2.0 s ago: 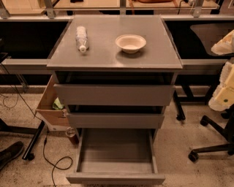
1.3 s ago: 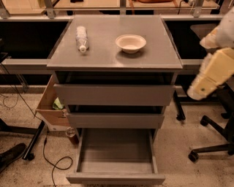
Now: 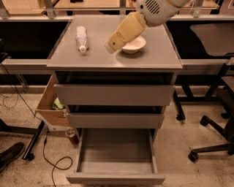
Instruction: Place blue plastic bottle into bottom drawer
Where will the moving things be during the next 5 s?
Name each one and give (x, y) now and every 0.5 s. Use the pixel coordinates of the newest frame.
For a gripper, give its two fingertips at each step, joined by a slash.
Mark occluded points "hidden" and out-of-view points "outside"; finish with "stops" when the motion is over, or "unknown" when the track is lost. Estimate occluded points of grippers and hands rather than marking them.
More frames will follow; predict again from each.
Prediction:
robot gripper with yellow fingers: (109, 49)/(143, 21) (99, 37)/(135, 14) (89, 16)/(125, 5) (84, 2)/(120, 0) outside outside (58, 6)/(99, 9) (47, 17)/(89, 20) (46, 28)/(87, 31) (52, 31)/(90, 32) (56, 35)/(93, 34)

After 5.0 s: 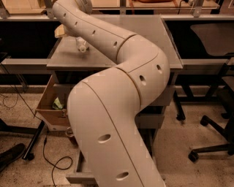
clear plastic bottle with blue label: (82, 39) (82, 39) (80, 39) (78, 37) (76, 34) (80, 22) (87, 13) (92, 13) (92, 14) (93, 13) (100, 11)
robot gripper with yellow fingers: (56, 35)/(93, 34) (60, 38)/(92, 37) (67, 40)/(87, 39) (69, 39)/(84, 38) (68, 35)/(84, 35) (72, 21)/(90, 24) (82, 13)/(98, 18) (90, 13)/(105, 18) (90, 15)/(105, 19) (91, 14)/(105, 19) (98, 11)/(108, 18)

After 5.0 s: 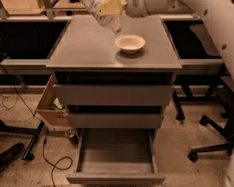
clear plastic bottle with blue label: (100, 11) (104, 41) (113, 91) (116, 129) (114, 141) (114, 143) (114, 150) (116, 158) (119, 158) (119, 158) (116, 153)
robot gripper with yellow fingers: (98, 11)/(108, 18) (106, 46)/(114, 49) (114, 95)/(121, 95) (116, 130)/(122, 131) (115, 142)/(120, 142) (114, 142)/(120, 144) (113, 148)/(120, 151) (115, 155)/(123, 159) (117, 156)/(124, 161) (117, 155)/(123, 161) (114, 152)/(120, 158)

